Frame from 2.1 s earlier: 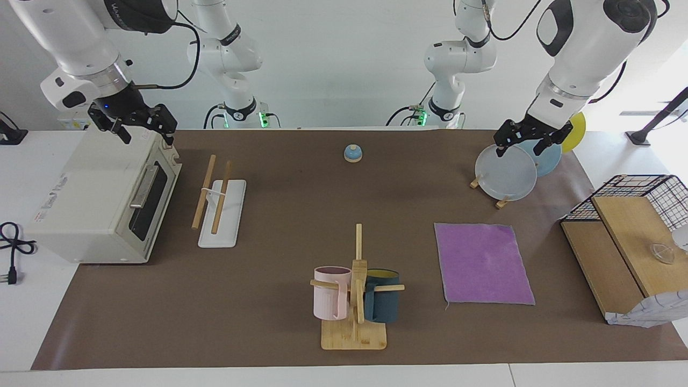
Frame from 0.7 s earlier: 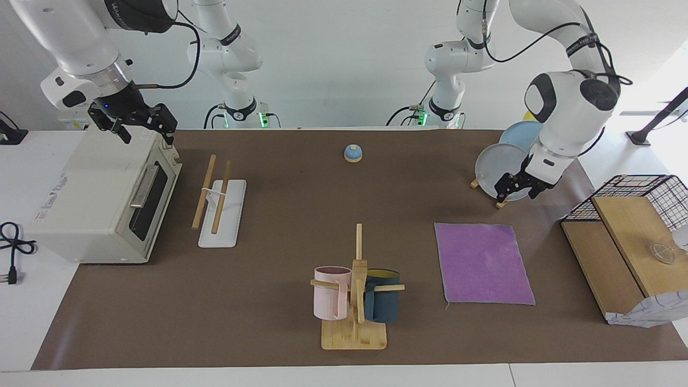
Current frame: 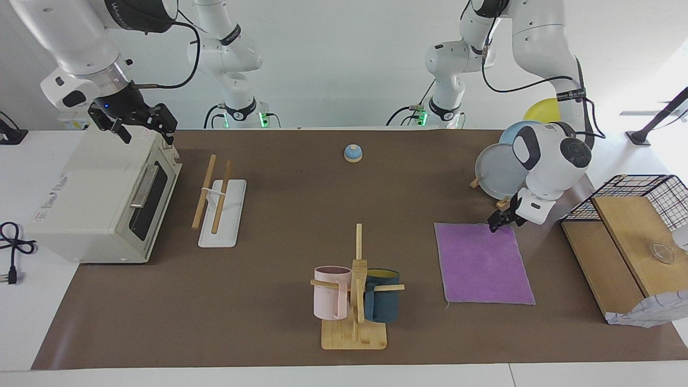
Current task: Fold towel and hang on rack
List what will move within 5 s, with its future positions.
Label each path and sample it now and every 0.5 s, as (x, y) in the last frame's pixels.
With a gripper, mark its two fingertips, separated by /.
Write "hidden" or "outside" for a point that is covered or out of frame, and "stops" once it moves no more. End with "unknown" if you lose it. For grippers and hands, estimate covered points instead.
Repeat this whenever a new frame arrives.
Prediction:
purple and grey towel: (484, 263) (484, 263) (484, 263) (484, 263) (481, 263) (464, 260) (449, 254) stops
robot's left gripper: (494, 230)/(518, 224) (502, 232)/(521, 224) (503, 231)/(514, 227) (507, 229)/(508, 229) (504, 228)/(504, 228) (453, 219)/(454, 219) (424, 214)/(435, 216) (437, 216)/(466, 219) (445, 225)/(469, 226) (440, 225)/(462, 226) (442, 228)/(455, 228)
robot's right gripper: (130, 140)/(169, 142) (130, 140)/(169, 142) (130, 140)/(169, 142) (130, 140)/(169, 142) (127, 139)/(166, 141) (176, 152)/(211, 150) (215, 161)/(244, 161) (230, 160)/(259, 160) (236, 159)/(265, 158) stops

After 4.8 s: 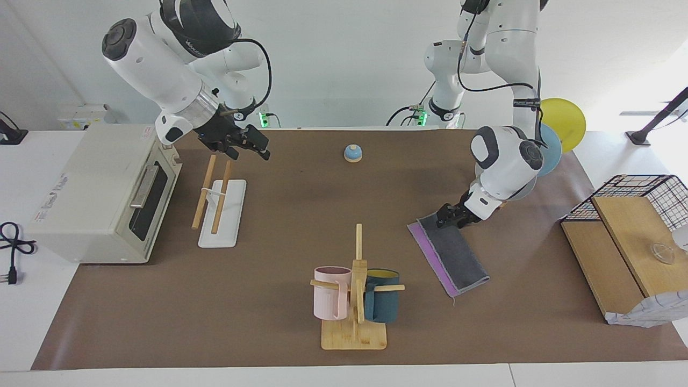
purple and grey towel: (449, 254) (449, 253) (449, 250) (451, 233) (429, 193) (408, 176) (391, 180) (386, 179) (388, 177) (387, 181) (363, 192)
robot's left gripper: (440, 226)/(459, 227) (444, 228)/(450, 228) (445, 226)/(447, 226) (446, 209)/(447, 208) (435, 184)/(436, 182) (416, 164)/(415, 163) (396, 164)/(395, 162) (393, 165)/(392, 163) (393, 165)/(392, 163) (393, 168)/(389, 159) (404, 174)/(395, 149)
robot's right gripper: (238, 157)/(267, 157) (239, 160)/(268, 160) (239, 161)/(268, 161) (269, 162)/(291, 166) (314, 158)/(327, 167) (354, 160)/(361, 173) (376, 154)/(383, 168) (377, 155)/(384, 169) (382, 165)/(384, 167) (383, 166)/(383, 166) (356, 170)/(356, 170)

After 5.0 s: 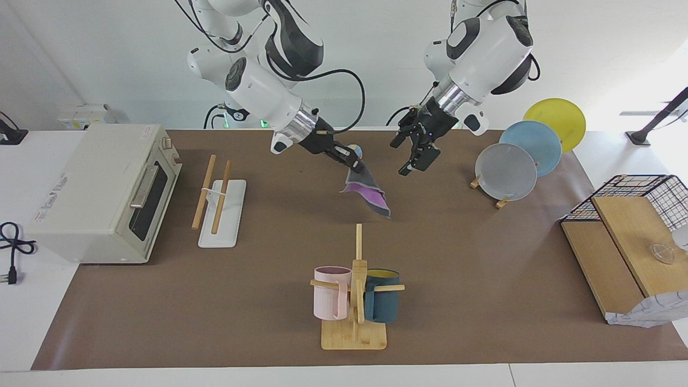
purple and grey towel: (367, 191) (293, 195) (242, 199) (224, 193) (214, 191) (215, 191) (222, 191) stops
robot's left gripper: (403, 174)/(394, 149) (435, 181)/(433, 160) (485, 185)/(492, 170) (494, 169)/(521, 162) (494, 156)/(528, 153) (496, 158)/(530, 156) (493, 158)/(528, 155) (493, 153)/(528, 150) stops
robot's right gripper: (360, 169)/(360, 169) (286, 172)/(287, 172) (226, 178)/(227, 178) (195, 178)/(196, 178) (171, 179)/(172, 179) (169, 180)/(175, 179) (162, 181)/(192, 175) (163, 174)/(198, 167) (151, 164)/(188, 161) (141, 156)/(179, 154) (145, 163)/(183, 160)

